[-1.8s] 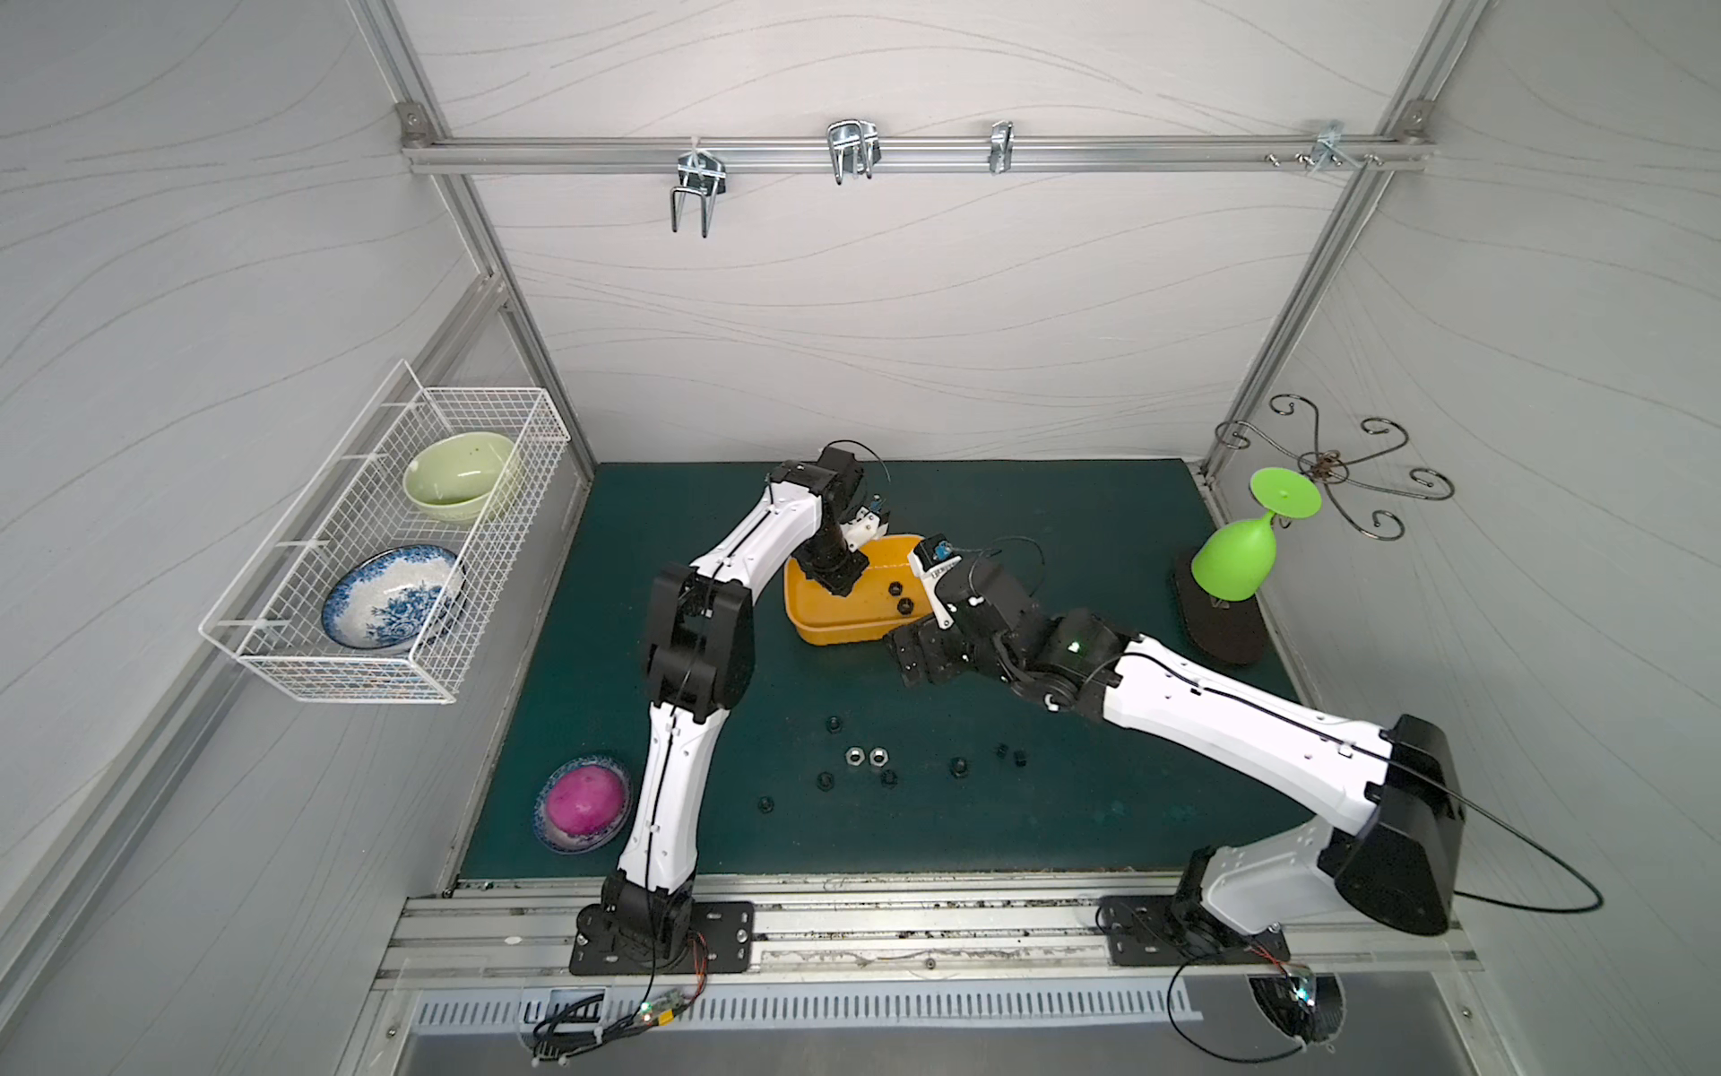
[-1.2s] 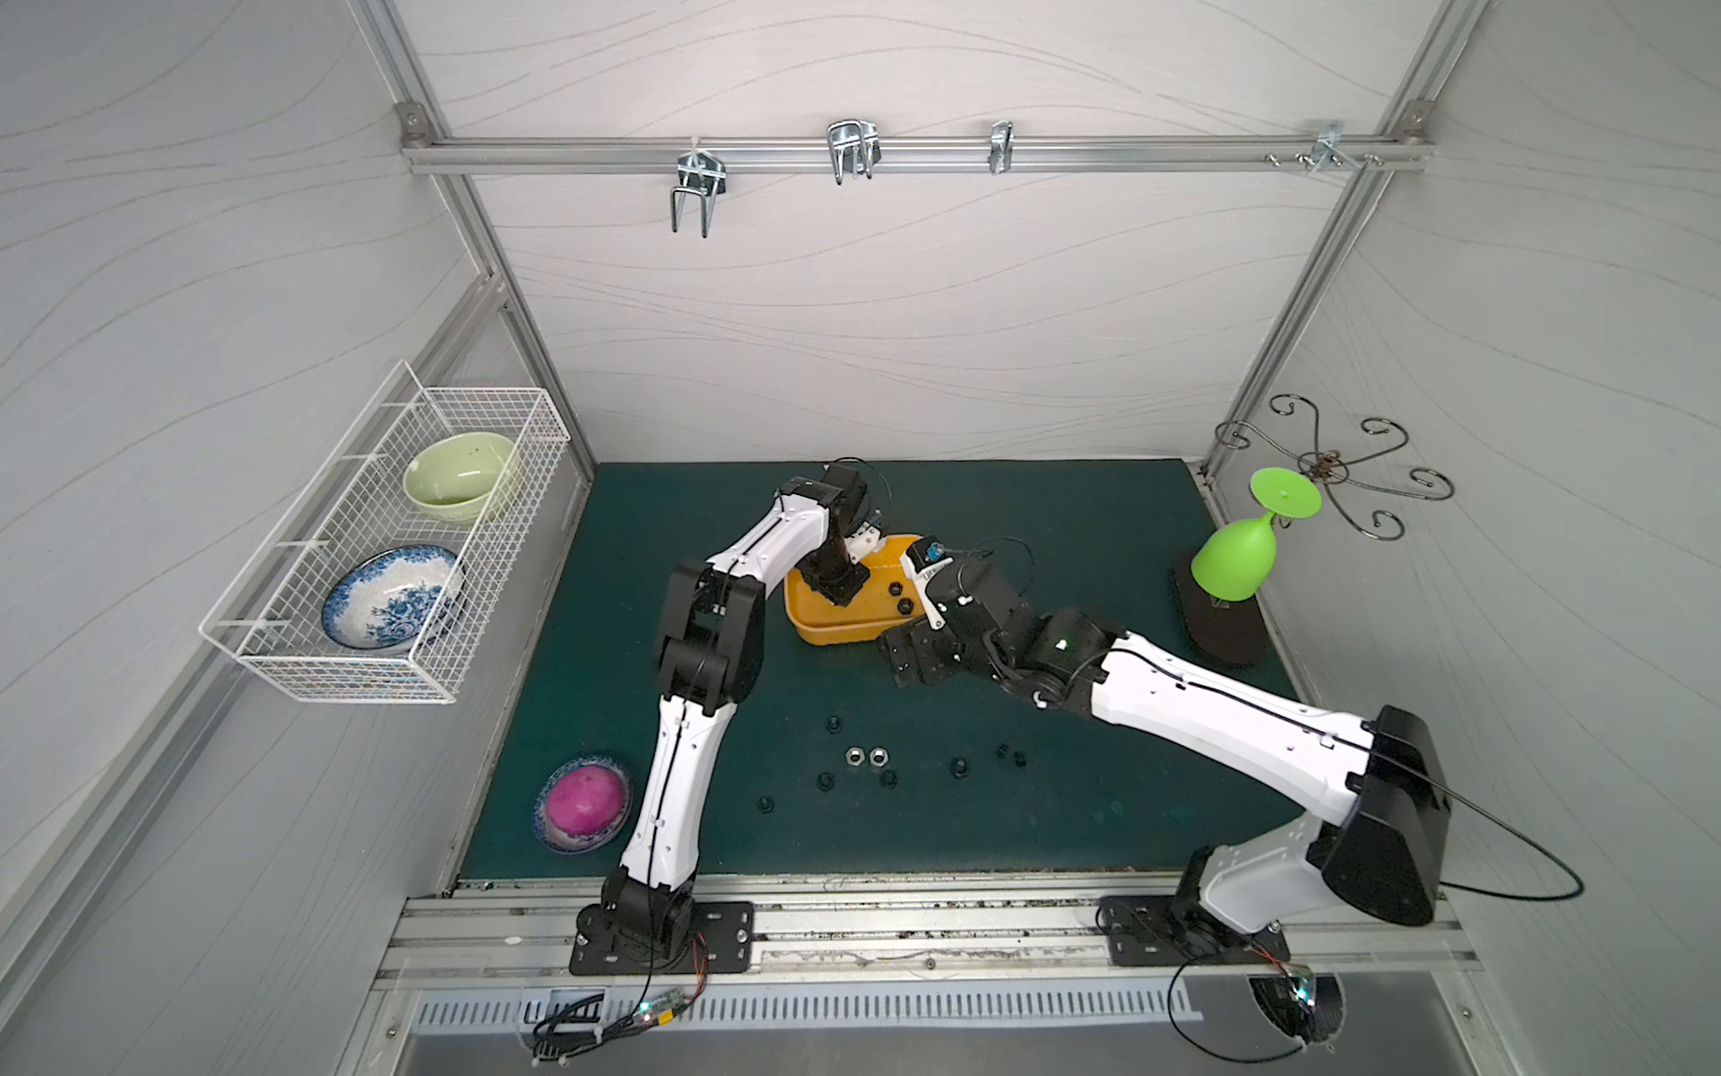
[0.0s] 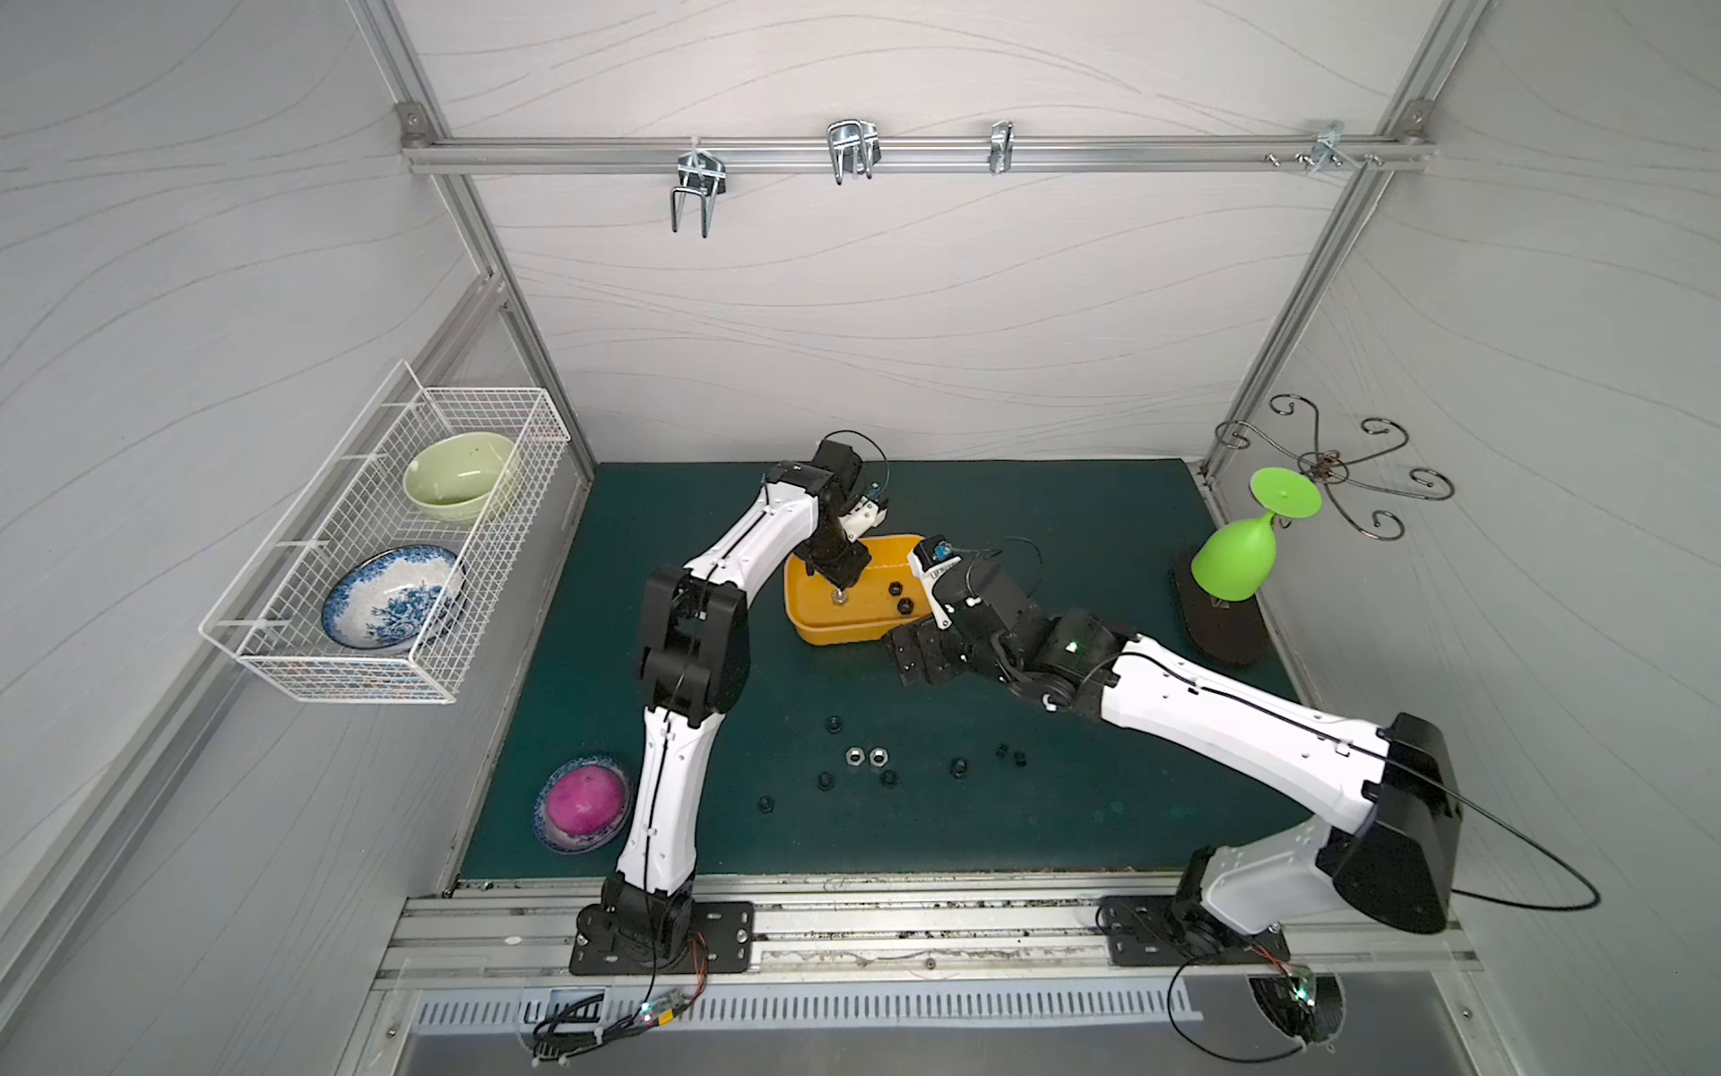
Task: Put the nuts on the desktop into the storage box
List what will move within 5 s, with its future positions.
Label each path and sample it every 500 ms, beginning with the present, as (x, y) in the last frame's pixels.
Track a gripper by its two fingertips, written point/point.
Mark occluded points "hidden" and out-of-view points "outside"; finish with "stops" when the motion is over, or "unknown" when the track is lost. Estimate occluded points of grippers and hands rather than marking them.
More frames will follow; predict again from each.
left gripper: (836, 586)/(852, 586) (820, 554)/(836, 554) (783, 565)/(799, 557) (749, 601)/(763, 590) (733, 628)/(747, 615) (726, 640)/(740, 627) stops
right gripper: (890, 643)/(906, 681) (895, 643)/(912, 683) (890, 662)/(909, 699) (859, 716)/(882, 746) (831, 725)/(855, 752) (812, 721)/(836, 748) stops

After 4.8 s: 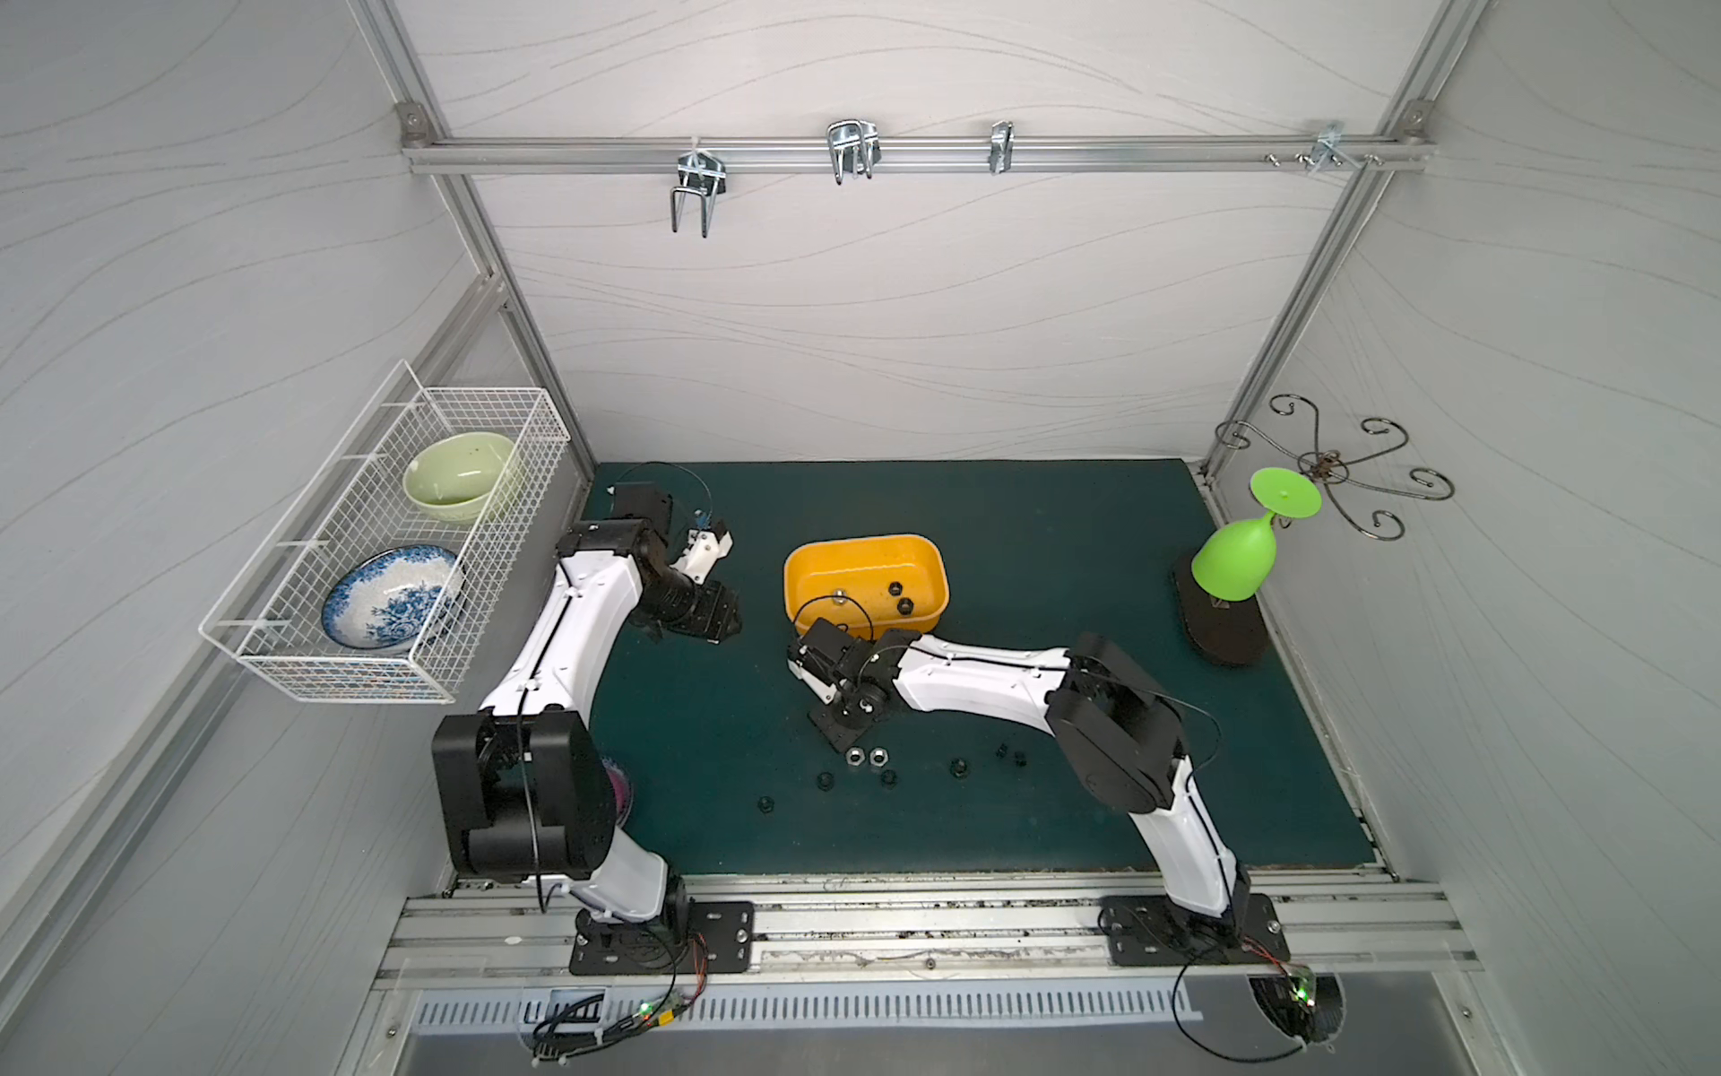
left gripper: (723, 640)/(737, 627) (723, 640)/(737, 627) (724, 641)/(737, 627) (726, 643)/(740, 629) (726, 643)/(741, 629) (726, 643)/(742, 629) (728, 643)/(742, 631) (729, 643)/(742, 632) (731, 646)/(746, 633) (741, 653)/(757, 639) (752, 666)/(770, 652)
right gripper: (820, 726)/(839, 748) (823, 729)/(839, 746) (827, 729)/(840, 742) (834, 699)/(847, 712) (843, 642)/(854, 653) (848, 604)/(859, 613) (849, 606)/(859, 614) (850, 608)/(860, 616) (846, 593)/(859, 605) (851, 565)/(869, 585) (878, 568)/(902, 596)

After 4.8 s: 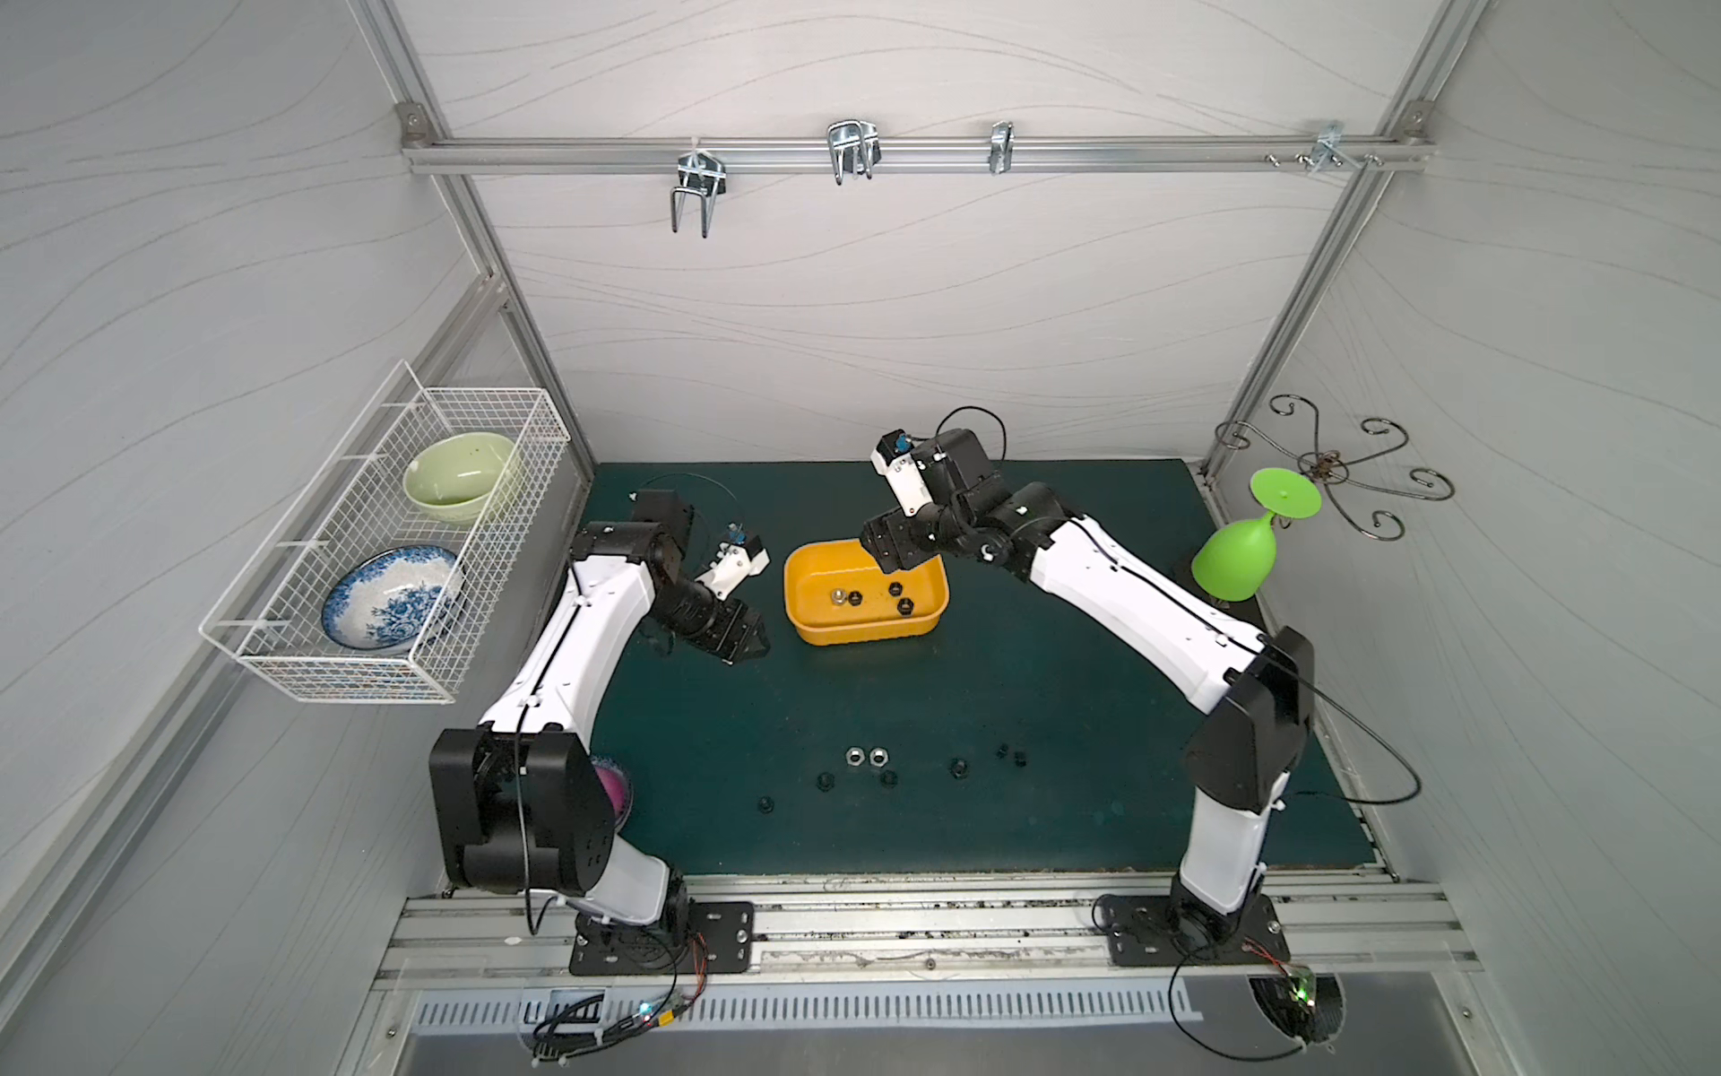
left gripper: (750, 659)/(766, 646) (756, 675)/(774, 662) (753, 705)/(777, 694) (739, 770)/(773, 766) (735, 804)/(770, 804) (729, 822)/(762, 828) (726, 826)/(757, 836) (724, 818)/(754, 824) (724, 812)/(753, 817) (736, 799)/(759, 803) (770, 745)/(788, 742)
right gripper: (866, 546)/(885, 570) (895, 600)/(928, 635) (904, 737)/(960, 764) (910, 831)/(971, 833) (912, 850)/(971, 847) (912, 848)/(971, 846) (912, 846)/(971, 844) (912, 843)/(971, 843) (908, 841)/(970, 841) (904, 830)/(966, 833) (908, 784)/(968, 799)

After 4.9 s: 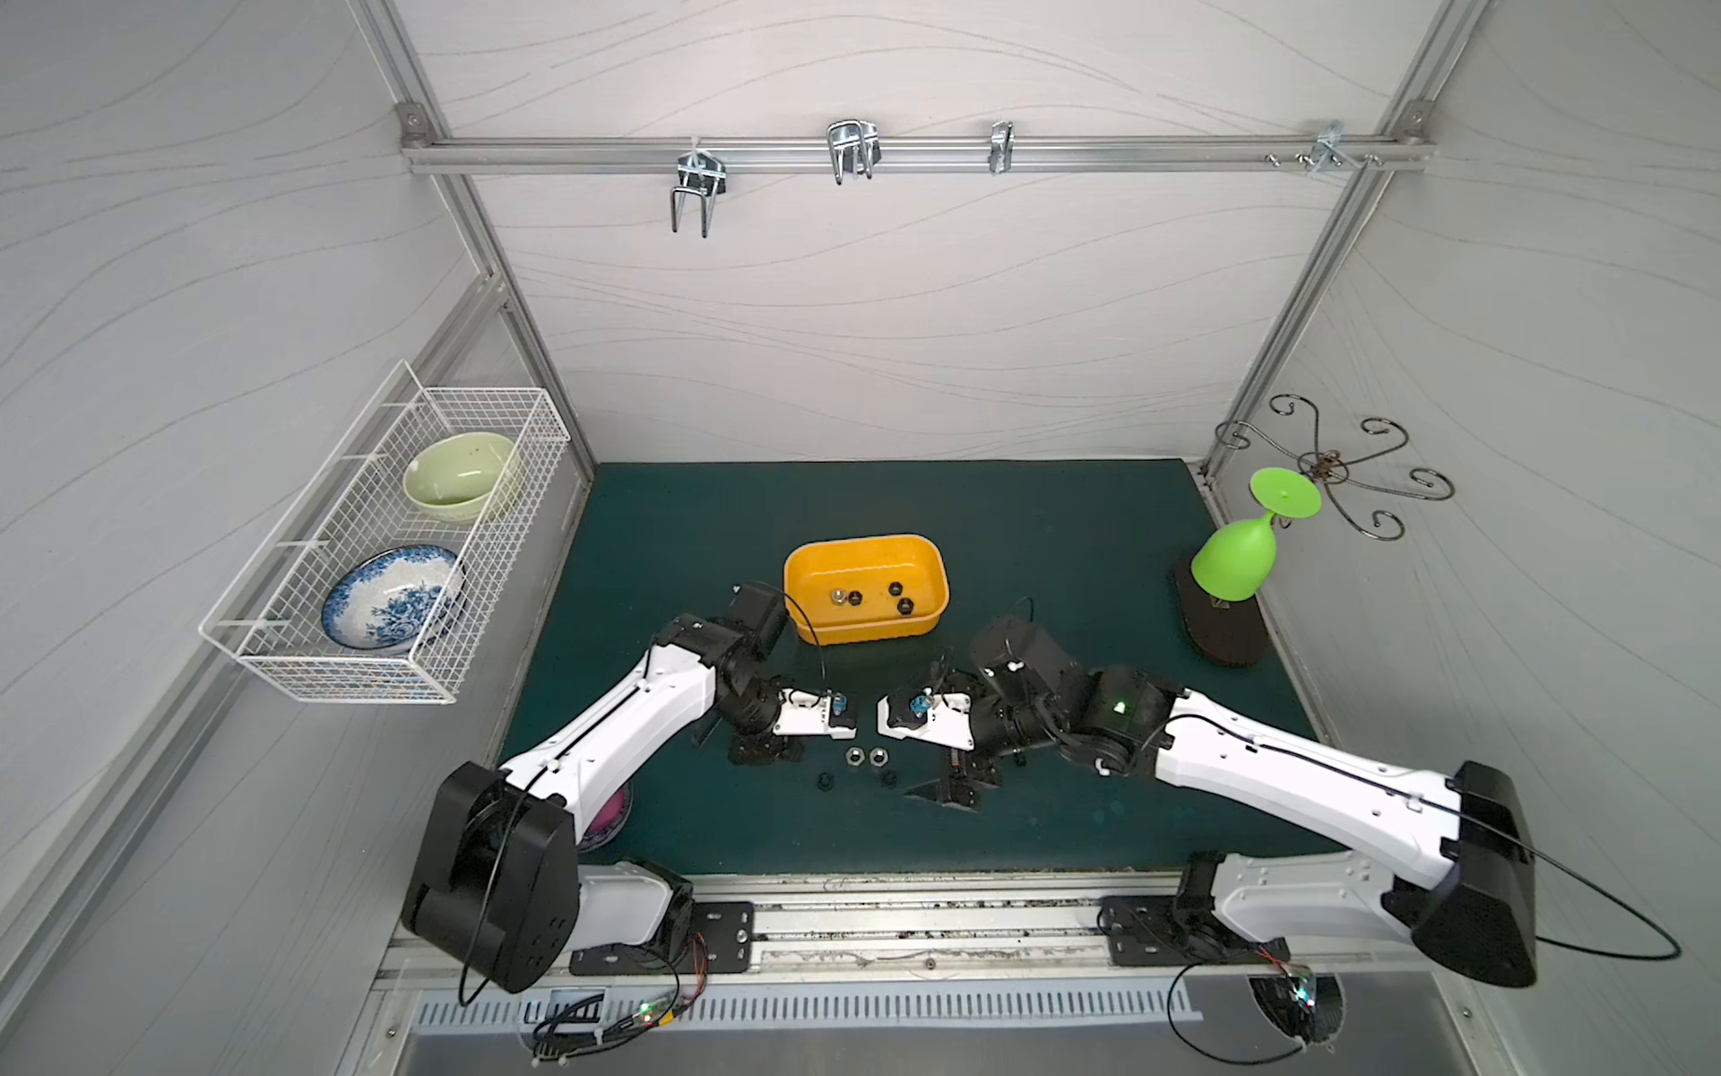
left gripper: (764, 759)/(783, 756) (794, 690)/(809, 685) (825, 635)/(837, 629) (844, 612)/(855, 605) (844, 607)/(855, 602) (844, 610)/(855, 605) (842, 611)/(857, 605) (842, 605)/(863, 597) (836, 560)/(866, 546) (851, 600)/(881, 578) (867, 646)/(900, 625)
right gripper: (906, 794)/(968, 807) (916, 745)/(968, 768) (919, 707)/(963, 738) (911, 683)/(947, 717) (906, 663)/(934, 700) (909, 664)/(935, 699) (909, 662)/(936, 699) (920, 659)/(947, 699) (1006, 621)/(1006, 672) (1028, 655)/(1024, 704) (1041, 679)/(1035, 728)

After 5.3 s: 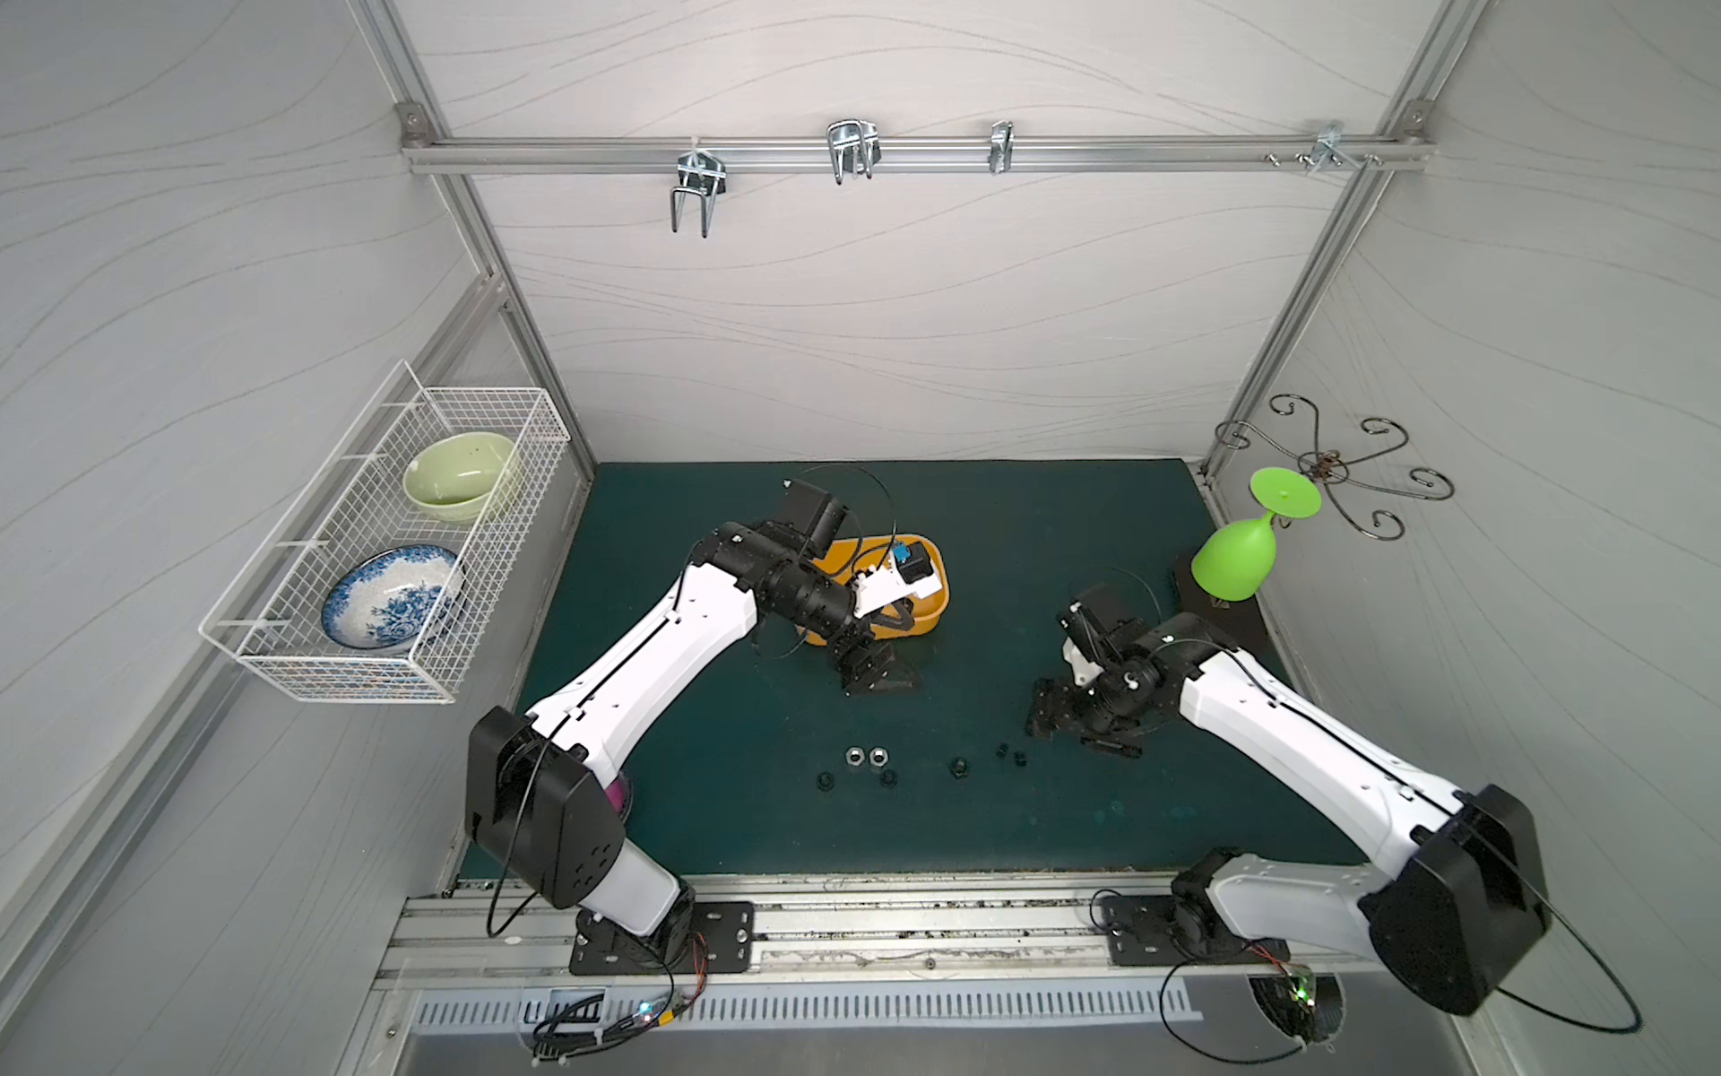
left gripper: (874, 689)/(912, 681) (895, 727)/(934, 723) (913, 754)/(952, 752) (922, 761)/(960, 761) (921, 762)/(960, 761) (920, 760)/(960, 759) (918, 730)/(959, 729) (909, 683)/(946, 670) (889, 647)/(923, 626) (864, 614)/(897, 588) (849, 599)/(881, 570)
right gripper: (1038, 686)/(1030, 734) (1031, 705)/(1023, 752) (1024, 726)/(1017, 762) (1019, 743)/(1014, 763) (1019, 748)/(1014, 760) (1020, 738)/(1016, 750) (1019, 697)/(1018, 710) (997, 631)/(999, 645) (967, 594)/(970, 608) (939, 576)/(942, 589) (915, 568)/(918, 581)

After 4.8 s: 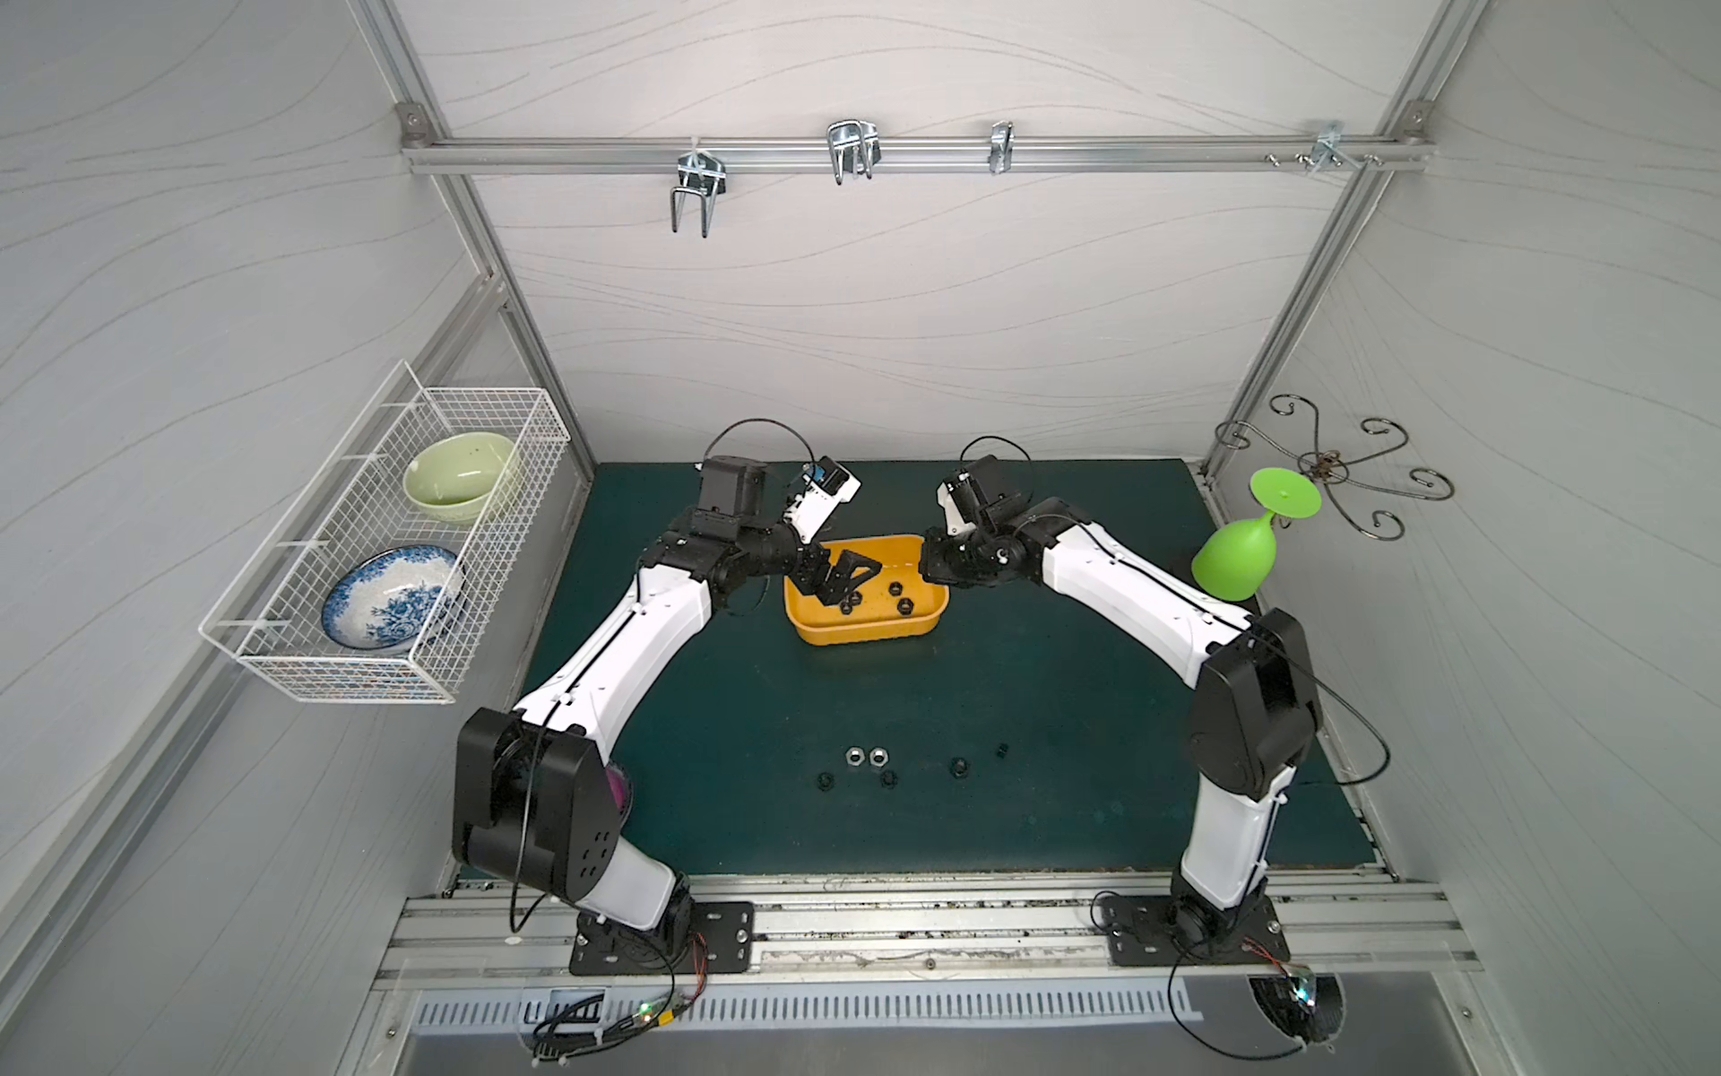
left gripper: (850, 594)/(882, 565) (848, 606)/(880, 578) (845, 617)/(878, 593) (844, 621)/(876, 600) (844, 621)/(874, 600) (844, 622)/(874, 601) (842, 623)/(873, 601) (837, 619)/(872, 596) (834, 656)/(874, 640) (867, 690)/(907, 681) (885, 710)/(925, 705)
right gripper: (922, 565)/(925, 578) (905, 573)/(908, 586) (893, 581)/(896, 594) (889, 586)/(893, 599) (887, 589)/(893, 603) (887, 585)/(892, 603) (897, 570)/(901, 599) (923, 548)/(928, 588) (973, 589)/(979, 640) (987, 638)/(990, 690) (998, 678)/(1000, 726)

